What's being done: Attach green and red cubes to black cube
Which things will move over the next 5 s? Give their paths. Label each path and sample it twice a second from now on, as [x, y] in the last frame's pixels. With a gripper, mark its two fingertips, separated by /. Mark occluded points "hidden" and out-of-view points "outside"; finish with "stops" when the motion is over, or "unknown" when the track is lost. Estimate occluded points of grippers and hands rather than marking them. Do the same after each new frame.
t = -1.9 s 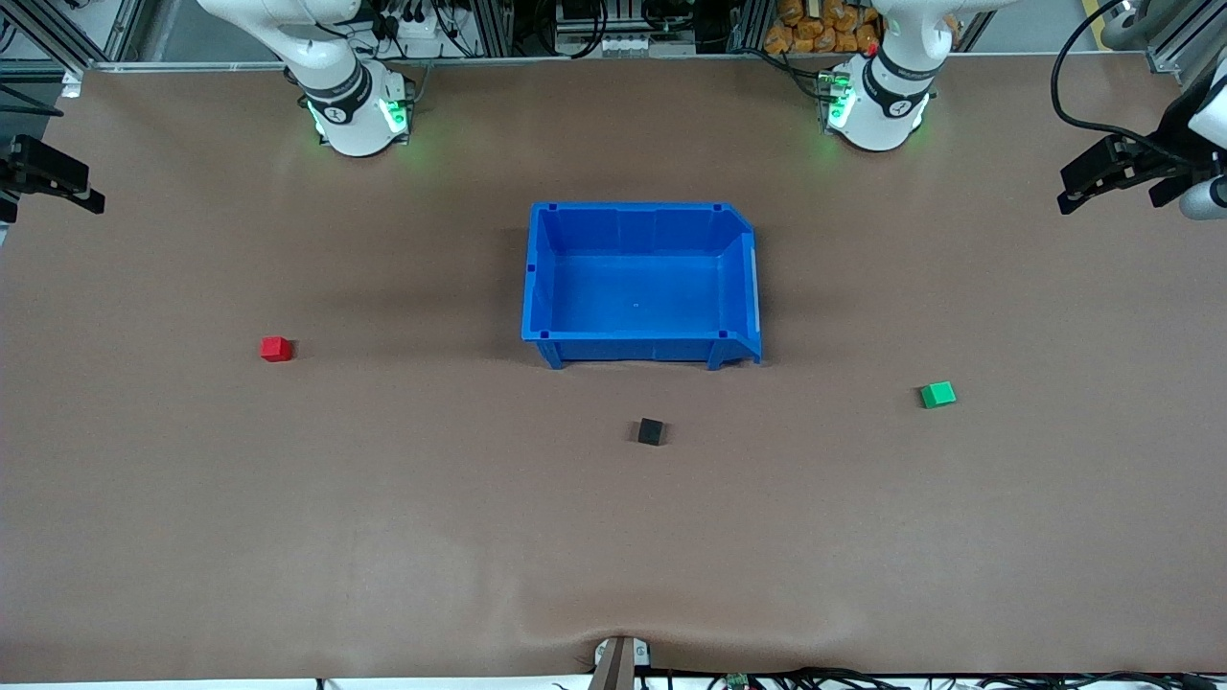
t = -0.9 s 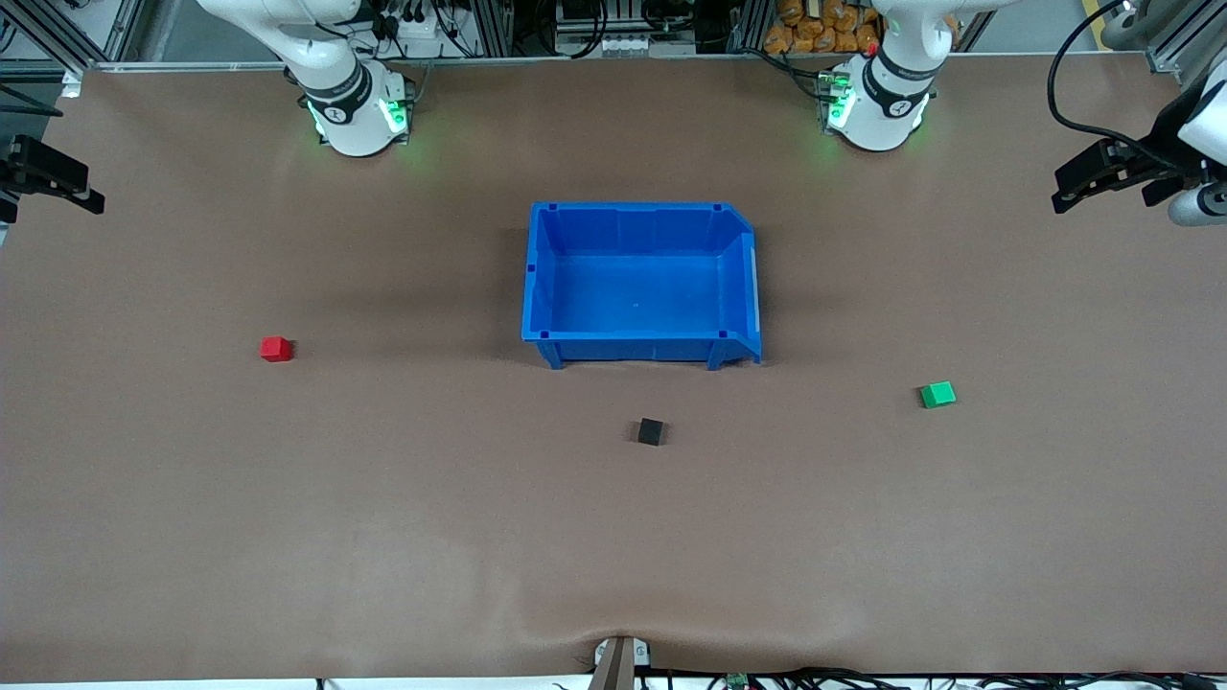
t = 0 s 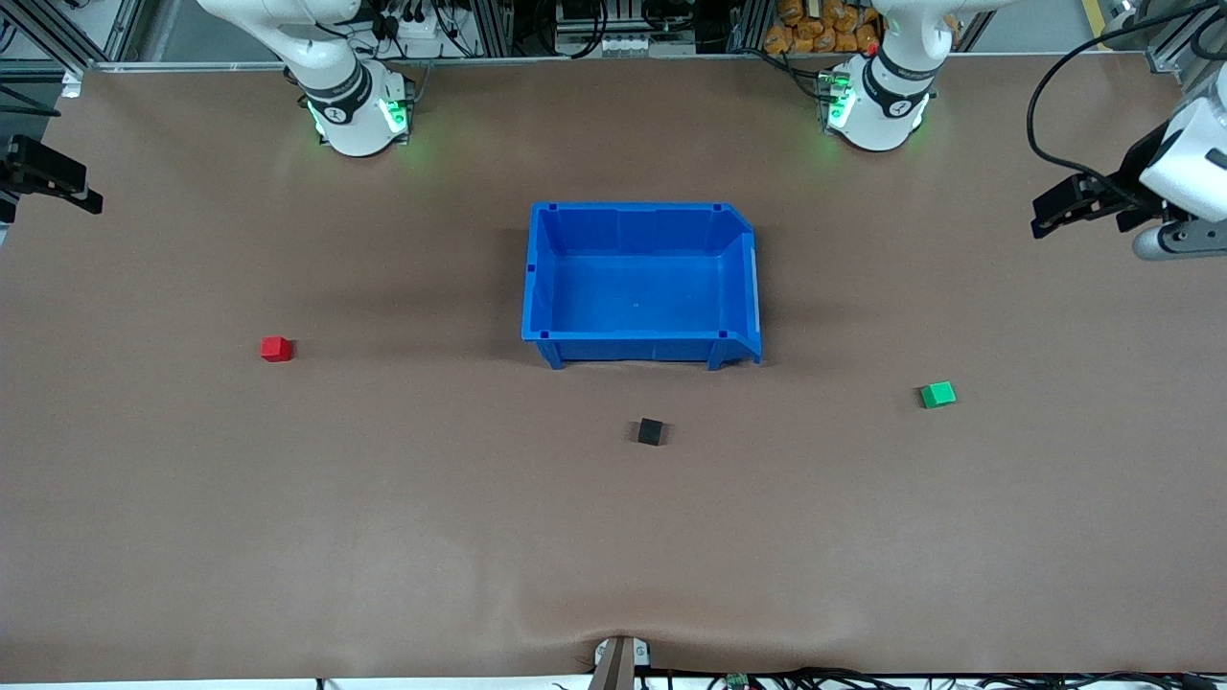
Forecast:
left gripper: [102, 197]/[100, 211] [101, 197]/[99, 211] [100, 197]/[98, 211] [100, 197]/[98, 211] [100, 197]/[98, 211] [103, 197]/[101, 211] [106, 197]/[104, 211] [107, 197]/[105, 211] [109, 200]/[107, 213] [117, 211]/[115, 224] [121, 221]/[120, 234]
right gripper: [1031, 224]/[1037, 238] [1013, 247]/[1018, 262] [994, 270]/[998, 286] [983, 295]/[987, 312] [980, 323]/[982, 338] [969, 344]/[972, 358] [956, 365]/[960, 378] [938, 381]/[942, 395] [925, 388]/[931, 402] stops

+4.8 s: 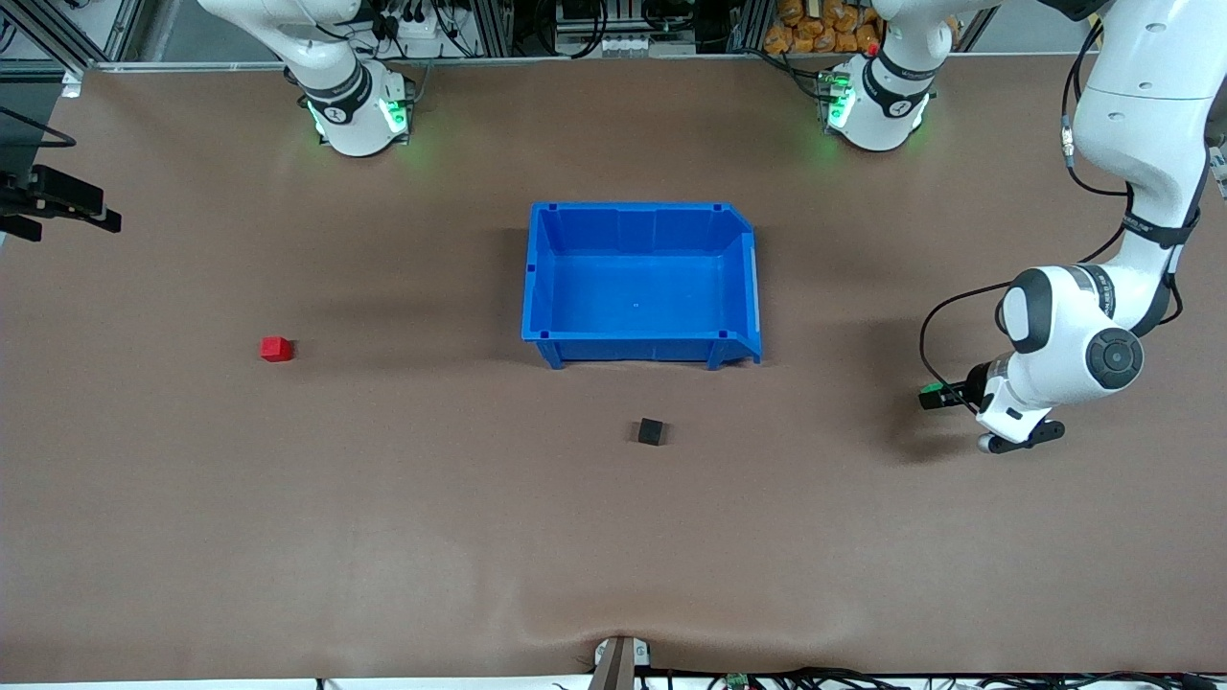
green cube: [938, 395] [938, 395] [938, 395] [938, 395] [936, 407] [883, 416] [831, 425] [780, 433] [744, 433] [709, 433] [687, 433]
left gripper: [121, 217]/[119, 230] [122, 225]/[121, 238] [125, 233]/[125, 247] [140, 245]/[140, 258] [150, 252]/[150, 265] [157, 261]/[157, 274] [164, 270]/[164, 282] [172, 279]/[172, 290] [183, 287]/[183, 298] [194, 295]/[194, 306] [203, 302]/[203, 314]
right gripper: [920, 395]/[924, 408] [922, 397]/[926, 409] [924, 399]/[928, 410] [928, 399]/[933, 410] [925, 412]/[934, 424] [878, 415]/[881, 433] [831, 417]/[828, 441] [785, 420]/[776, 449] [748, 420]/[743, 449] [711, 420]/[709, 450] [689, 420]/[689, 450]

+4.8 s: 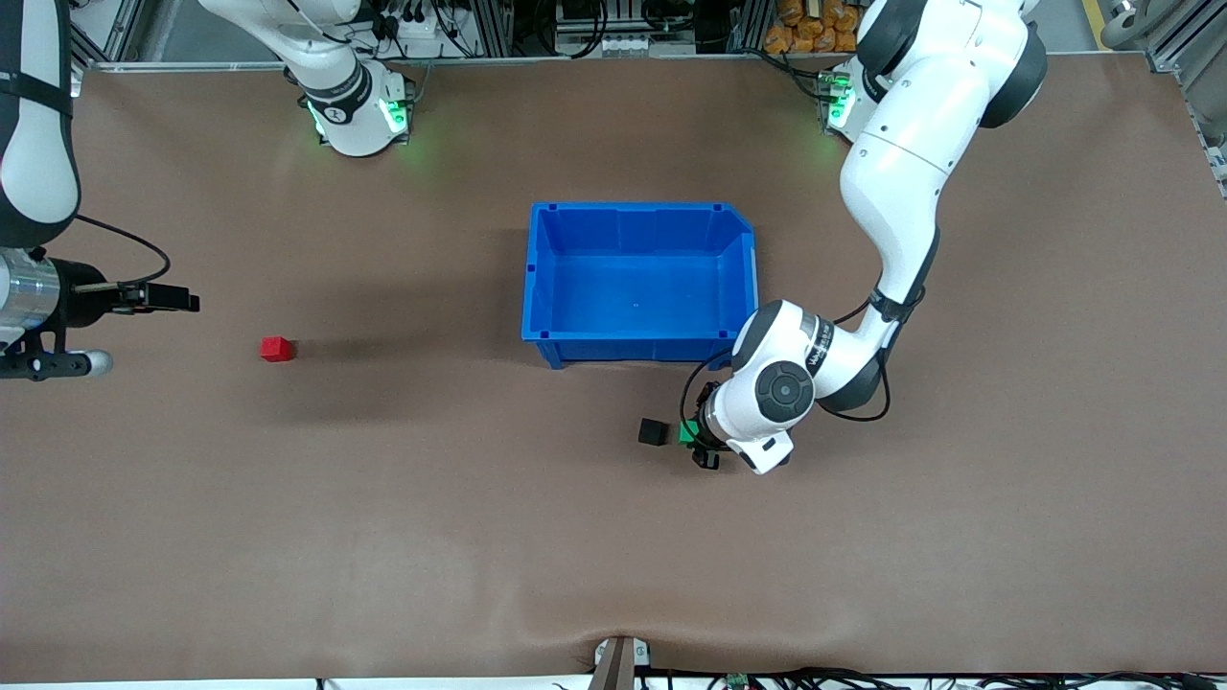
green cube: [690, 433] [684, 432] [677, 431] [677, 439] [677, 448] stops
left gripper: [199, 299]/[199, 310] [207, 306]/[207, 317] [215, 312]/[215, 324] [217, 317]/[217, 328] [219, 321]/[219, 332] [222, 325]/[222, 337] [227, 332]/[227, 342] [233, 338]/[233, 348] [242, 342]/[242, 353] [250, 345]/[250, 357] [259, 350]/[258, 361]
right gripper: [692, 420]/[692, 450] [685, 420]/[685, 449] [679, 420]/[679, 449] [679, 428]/[679, 458] [680, 436]/[679, 468] [695, 440]/[695, 471] [754, 426]/[762, 453] [814, 413]/[829, 435] [928, 388]/[944, 405] [1018, 348]/[1030, 364] [1041, 302]/[1049, 318]

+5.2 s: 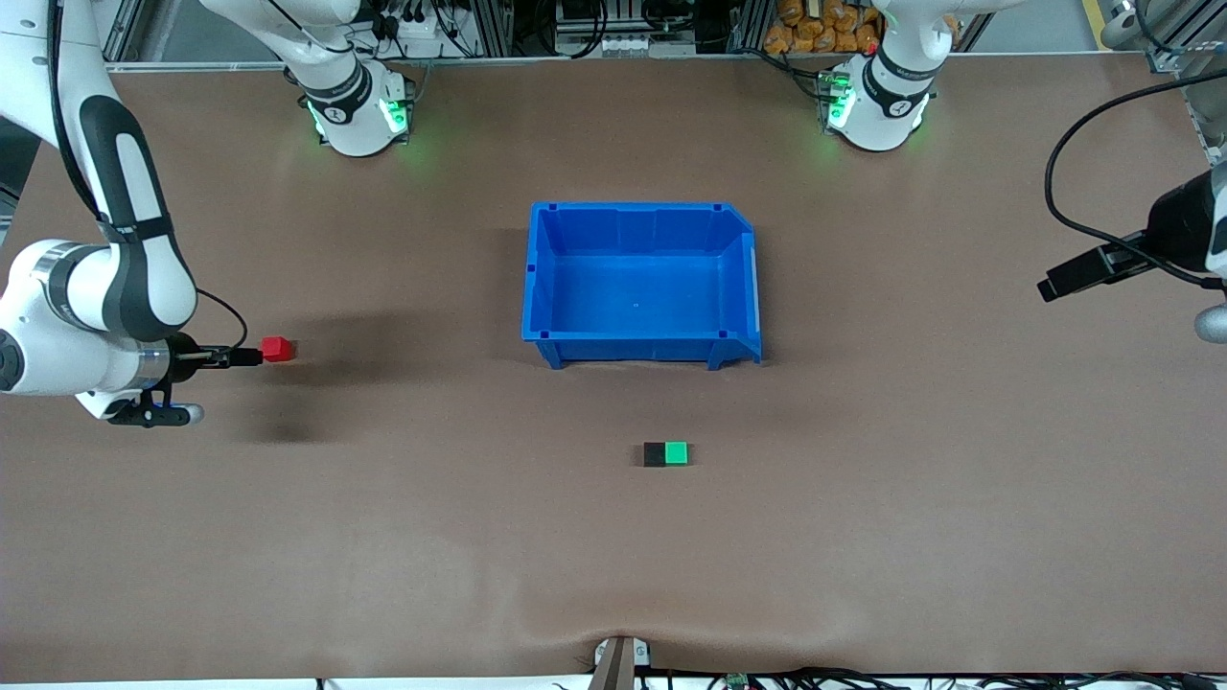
left gripper: [263, 353]/[261, 362] [272, 355]/[270, 365] [280, 355]/[278, 366] [289, 356]/[288, 367] [296, 354]/[295, 366] [299, 351]/[297, 363] [295, 351]/[294, 362] [290, 351]/[290, 362] [284, 353]/[282, 364] [284, 353]/[280, 366] [296, 354]/[290, 370]
right gripper: [1039, 286]/[1047, 301] [1010, 278]/[1016, 294] [1008, 266]/[1013, 283] [1025, 243]/[1031, 260] [1028, 219]/[1034, 235] [1027, 210]/[1032, 226] [1026, 212]/[1032, 229] stops

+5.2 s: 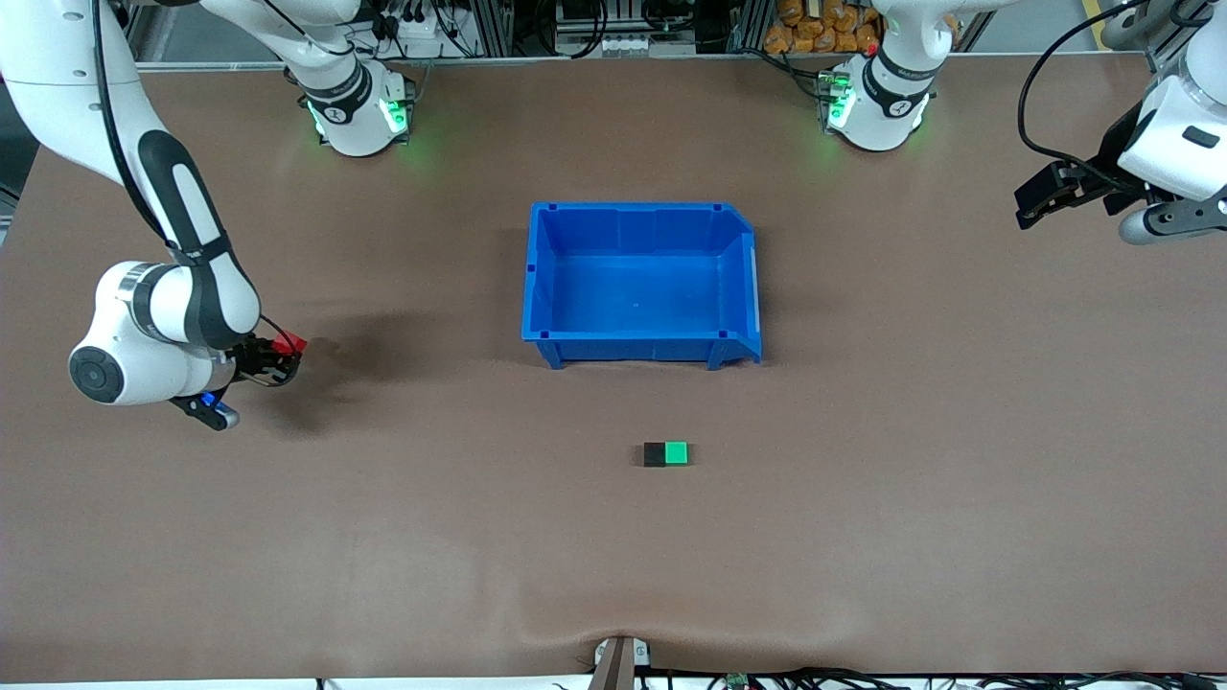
red cube: [289, 347] [301, 347] [312, 354] [326, 362] [341, 371] [355, 380] [372, 391] [391, 405] [411, 418] [432, 429] [452, 439]
left gripper: [301, 355]/[293, 372] [306, 352]/[303, 370] [310, 350]/[316, 370] [320, 354]/[329, 375] [335, 361]/[342, 384] [349, 369]/[354, 393] [366, 379]/[370, 404] [387, 392]/[389, 419] [407, 404]/[408, 432] [428, 416]/[428, 445] [450, 426]/[449, 454]

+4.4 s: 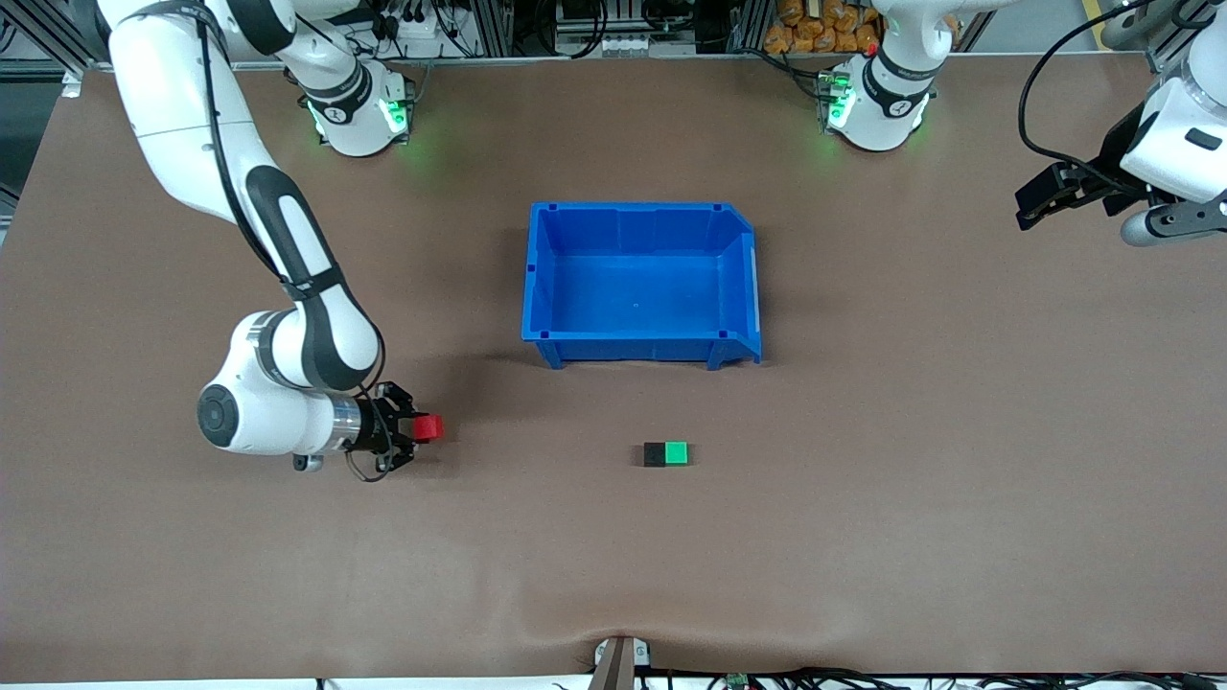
red cube: [427, 427] [448, 437] [469, 447] [487, 456] [504, 462] [522, 464] [542, 466] [559, 464] [572, 463] [585, 460] [593, 460]
left gripper: [424, 414]/[424, 443] [445, 424]/[444, 452] [467, 434]/[465, 461] [486, 442]/[484, 469] [504, 448]/[501, 475] [522, 451]/[518, 477] [542, 452]/[538, 479] [561, 450]/[555, 477] [574, 449]/[570, 476] [585, 447]/[581, 473] [595, 447]/[589, 473]

